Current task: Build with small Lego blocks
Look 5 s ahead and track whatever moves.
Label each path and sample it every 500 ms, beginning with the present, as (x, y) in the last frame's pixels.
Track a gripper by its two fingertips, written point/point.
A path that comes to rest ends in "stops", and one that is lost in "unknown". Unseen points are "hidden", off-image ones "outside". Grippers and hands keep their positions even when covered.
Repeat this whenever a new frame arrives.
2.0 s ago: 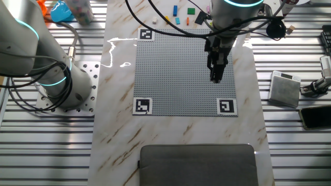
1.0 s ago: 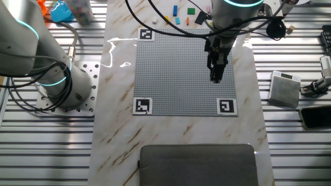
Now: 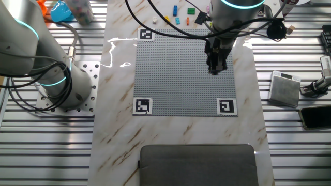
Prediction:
gripper: (210, 61)/(212, 73) (211, 67)/(211, 67) (211, 67)/(211, 67) (211, 67)/(211, 67) (211, 67)/(211, 67) (211, 67)/(211, 67) (211, 71)/(211, 71) (215, 72)/(215, 72) (220, 74)/(220, 74) (219, 76)/(219, 76) (217, 69)/(217, 69)

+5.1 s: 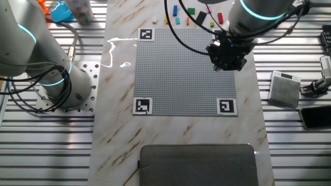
gripper: (217, 69)/(217, 69) (217, 65)/(217, 65) (216, 63)/(216, 63) (214, 64)/(214, 64) (215, 64)/(215, 64) (214, 64)/(214, 64) (214, 64)/(214, 64) (216, 56)/(216, 56) (216, 43)/(216, 43) (217, 34)/(217, 34) (216, 34)/(216, 34)

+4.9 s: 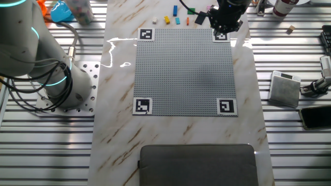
gripper: (216, 34)/(216, 34) (216, 34)/(216, 34) (219, 28)/(219, 28) (217, 20)/(217, 20) (212, 18)/(212, 18) stops

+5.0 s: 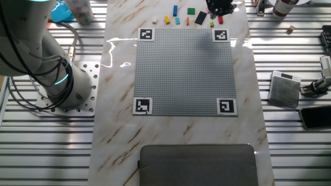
gripper: (212, 18)/(212, 18) (213, 18)/(213, 18) (212, 18)/(212, 18) (213, 18)/(213, 18) (207, 15)/(207, 15) (199, 13)/(199, 13) (199, 12)/(199, 12) (199, 12)/(199, 12) (199, 13)/(199, 13) (199, 12)/(199, 12) (201, 11)/(201, 11)

